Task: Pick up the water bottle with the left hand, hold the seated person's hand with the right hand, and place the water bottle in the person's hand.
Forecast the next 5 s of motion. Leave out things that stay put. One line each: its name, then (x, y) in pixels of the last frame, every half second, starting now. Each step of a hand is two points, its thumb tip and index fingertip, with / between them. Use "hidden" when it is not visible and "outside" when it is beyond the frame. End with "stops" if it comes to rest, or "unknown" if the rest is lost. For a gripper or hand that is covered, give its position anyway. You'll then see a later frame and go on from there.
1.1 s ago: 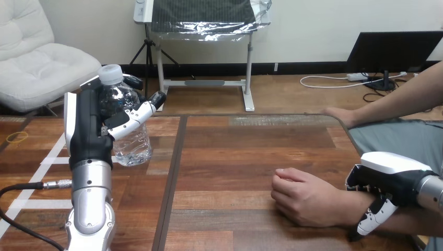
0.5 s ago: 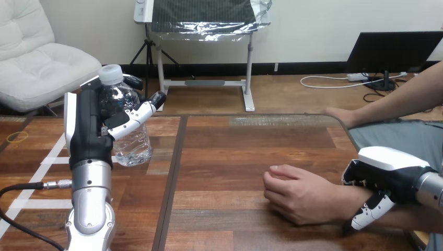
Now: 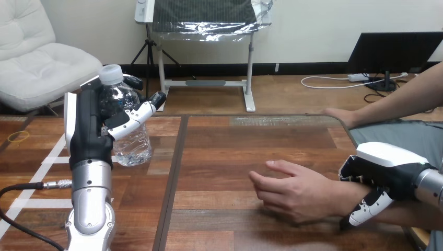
clear plastic water bottle: (124, 118) (124, 118) (125, 118) (127, 118) (131, 122) (136, 124) (141, 117) (145, 111) (156, 106) (172, 105) (191, 107)
left robot hand: (163, 95)/(142, 84) (163, 96)/(142, 84) (164, 96)/(143, 85) (165, 96)/(145, 85) (169, 99)/(149, 88) (173, 101)/(153, 90) (178, 95)/(159, 85) (184, 90)/(165, 79) (195, 86)/(175, 74) (209, 85)/(191, 73) (228, 88)/(210, 76)
right robot hand: (342, 227)/(345, 186) (339, 223)/(343, 182) (337, 218)/(341, 177) (335, 213)/(340, 172) (333, 206)/(340, 166) (329, 200)/(338, 161) (325, 195)/(334, 156) (320, 190)/(329, 151) (317, 187)/(325, 147) (314, 185)/(322, 145) (308, 183)/(316, 143)
human hand on the left: (267, 164)/(250, 175) (262, 159)/(239, 176) (259, 153)/(234, 173) (258, 147)/(233, 167) (256, 141)/(230, 162) (253, 137)/(226, 157) (246, 133)/(218, 154) (239, 129)/(210, 151) (235, 125)/(205, 148) (232, 123)/(200, 147) (230, 120)/(197, 144)

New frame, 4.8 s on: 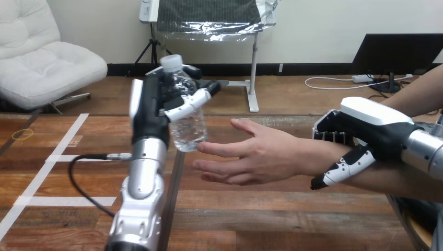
clear plastic water bottle: (182, 105) (205, 111) (213, 118) (220, 123) (224, 125) (225, 124) (227, 122) (230, 121) (233, 124) (235, 127) (236, 130)
left robot hand: (218, 85)/(201, 73) (242, 92)/(224, 80) (249, 99)/(233, 88) (258, 106)/(241, 94) (262, 107)/(245, 96) (263, 106)/(247, 95) (265, 104)/(249, 92) (270, 103)/(253, 85) (271, 93)/(250, 71) (255, 75)/(245, 59) (236, 62)/(242, 54)
right robot hand: (311, 185)/(319, 144) (304, 180)/(311, 140) (300, 177)/(308, 139) (297, 177)/(307, 140) (298, 178)/(307, 142) (299, 179)/(308, 143) (300, 180)/(309, 143) (301, 182)/(309, 145) (299, 175)/(300, 145) (299, 169)/(294, 143) (301, 163)/(293, 132)
human hand on the left: (230, 121)/(197, 146) (229, 119)/(196, 141) (231, 122)/(199, 144) (236, 128)/(205, 148) (240, 133)/(209, 149) (242, 134)/(210, 148) (243, 132)/(212, 146) (244, 131)/(215, 145) (247, 133)/(216, 148) (249, 137)/(215, 152) (251, 138)/(215, 152)

